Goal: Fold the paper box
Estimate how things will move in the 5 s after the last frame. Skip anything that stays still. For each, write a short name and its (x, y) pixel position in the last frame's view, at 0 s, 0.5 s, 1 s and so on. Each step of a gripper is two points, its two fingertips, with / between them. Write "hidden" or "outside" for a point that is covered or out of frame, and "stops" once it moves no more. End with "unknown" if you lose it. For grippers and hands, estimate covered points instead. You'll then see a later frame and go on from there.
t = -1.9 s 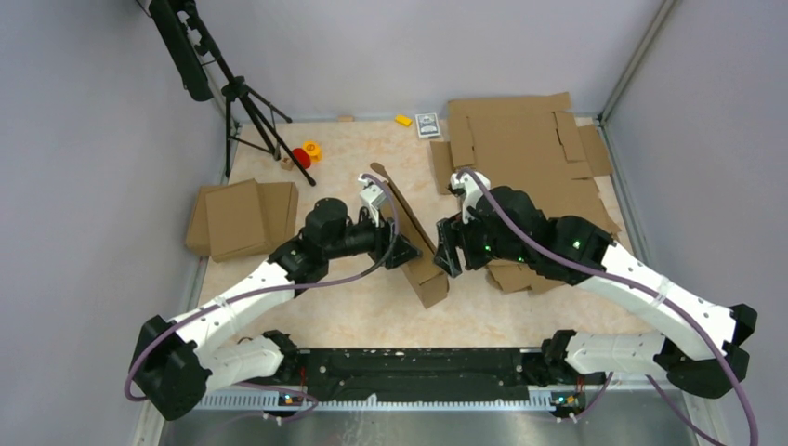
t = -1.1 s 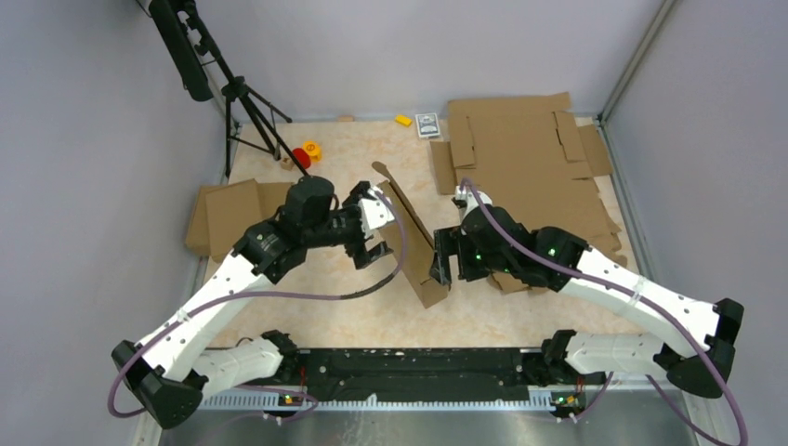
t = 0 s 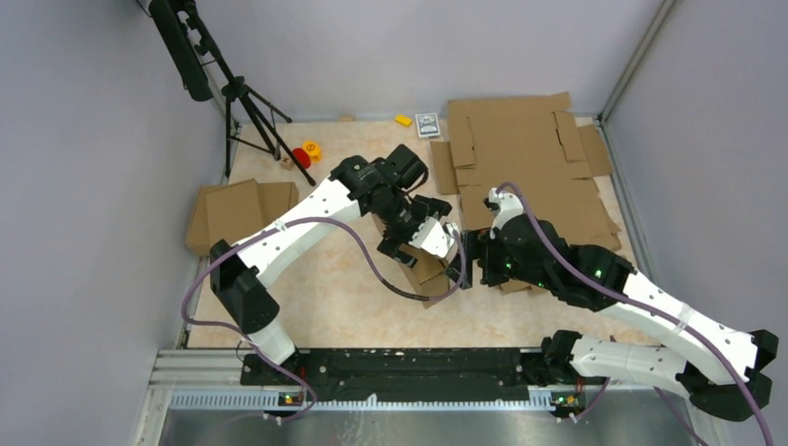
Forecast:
brown cardboard box: (412, 245) (412, 244) (412, 244) (414, 245) (405, 251) (394, 255) (392, 256) stops
robot's left gripper: (431, 225)/(409, 259) (425, 224)/(404, 258) (418, 218)/(397, 252) (416, 221)/(398, 251) (411, 230)/(403, 263) (400, 234)/(404, 266) (400, 235)/(414, 269) (380, 230)/(384, 269) (389, 231)/(390, 268) (394, 226)/(395, 265) (399, 228)/(400, 267)
robot's right gripper: (447, 269)/(477, 261) (448, 268)/(478, 260) (449, 268)/(479, 260) (457, 268)/(485, 261) (486, 245)/(516, 244) (502, 224)/(530, 230) (467, 224)/(489, 228) (468, 234)/(481, 236) (462, 246)/(467, 247) (455, 248)/(459, 248) (449, 251)/(452, 251)

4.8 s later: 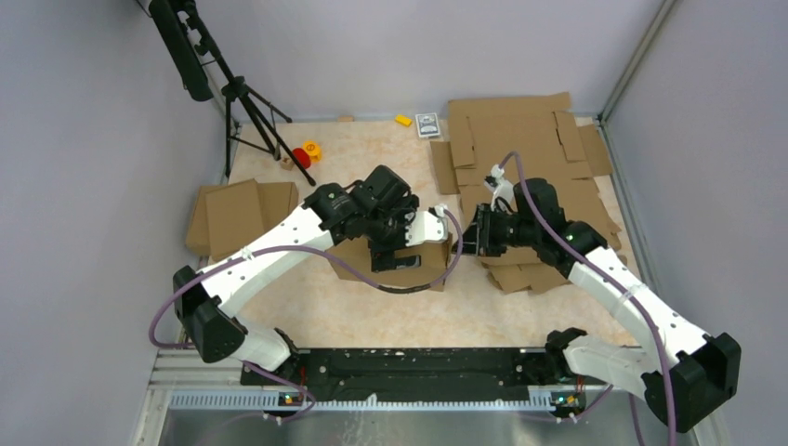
robot's left gripper: (397, 228)/(398, 267) (403, 234)/(403, 273) (395, 228)/(398, 267) (398, 235)/(401, 270) (404, 243)/(406, 276) (407, 246)/(409, 277) stops
robot's right gripper: (451, 249)/(454, 249) (448, 253)/(451, 253) (449, 251)/(451, 251) (445, 257)/(446, 257) (438, 259)/(439, 259) (437, 268)/(437, 268) (436, 265)/(438, 265) (442, 266)/(444, 266) (437, 256)/(443, 256) (435, 250)/(439, 250) (440, 254)/(441, 254)

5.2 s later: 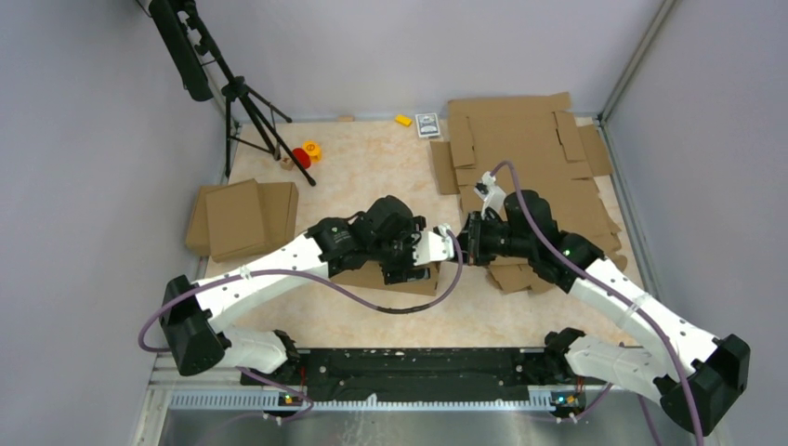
brown cardboard box: (383, 264) (383, 264) (383, 264) (383, 264) (383, 263) (382, 262) (382, 262) (382, 263) (383, 263) (394, 267) (414, 273)
robot's left gripper: (410, 244)/(413, 275) (410, 244)/(412, 275) (411, 245)/(413, 276) (411, 244)/(414, 276) (406, 231)/(414, 270) (353, 192)/(386, 224) (266, 218)/(309, 219) (257, 228)/(300, 226) (259, 230)/(302, 229) (284, 230)/(324, 237) (325, 237)/(350, 256)
robot's right gripper: (441, 255)/(441, 255) (439, 266)/(441, 265) (444, 256)/(458, 254) (439, 251)/(447, 252) (439, 251)/(457, 250) (441, 239)/(467, 225) (391, 246)/(402, 210) (378, 272)/(378, 233) (388, 270)/(387, 237) (417, 273)/(417, 247) (433, 280)/(434, 254)

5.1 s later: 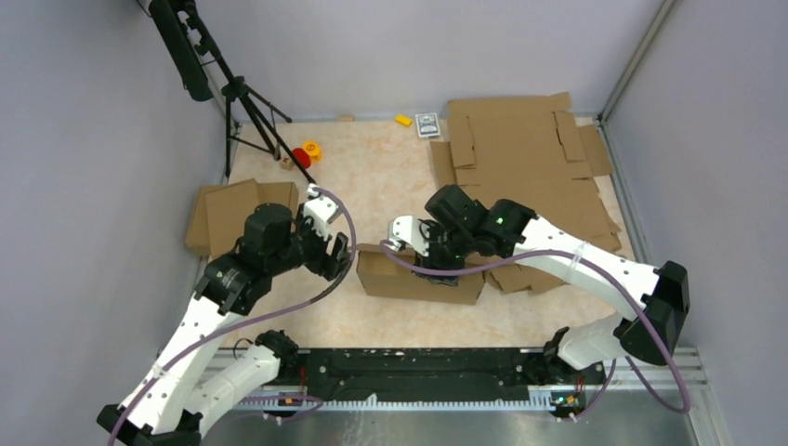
brown cardboard box: (420, 275) (417, 270) (417, 270) (415, 268) (414, 267) (413, 266) (412, 265) stops
robot's left gripper: (331, 237)/(353, 256) (334, 239)/(351, 254) (347, 245)/(349, 247) (351, 247)/(351, 247) (353, 246)/(353, 246) (352, 244)/(352, 244) (351, 245)/(351, 245) (352, 249)/(352, 249) (347, 249)/(347, 249) stops
robot's right gripper: (432, 279)/(433, 254) (427, 276)/(429, 250) (425, 276)/(427, 251) (424, 275)/(426, 251) (423, 275)/(426, 251) (422, 274)/(425, 250) stops

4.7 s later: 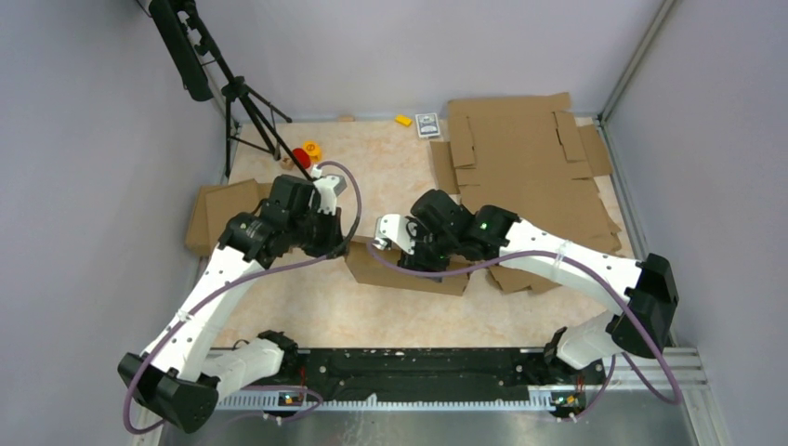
robot's left gripper: (346, 251)/(346, 251) (346, 253)/(346, 253) (326, 246)/(350, 251) (341, 226)/(352, 227) (350, 243)/(350, 243) stops
robot's right gripper: (418, 273)/(420, 248) (416, 272)/(420, 246) (416, 273)/(421, 243) (416, 273)/(421, 242) (417, 274)/(423, 244) (416, 276)/(424, 241) (413, 254)/(430, 217) (466, 221)/(466, 221) (454, 244)/(454, 244) (453, 253)/(453, 253) (451, 246)/(451, 246)

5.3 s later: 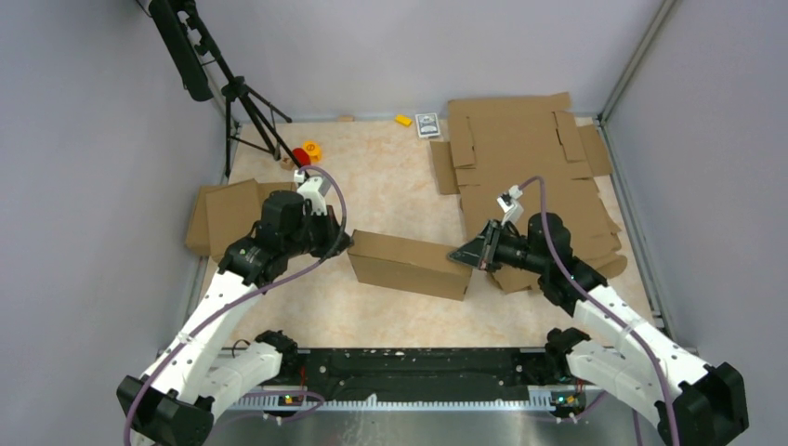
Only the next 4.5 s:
robot's right gripper: (450, 253)/(450, 253) (449, 256)/(449, 256) (449, 252)/(449, 252) (449, 252)/(449, 252) (448, 251)/(448, 251) (448, 251)/(448, 251) (447, 250)/(447, 250) (422, 238)/(422, 238) (424, 240)/(424, 240) (426, 255)/(426, 255)

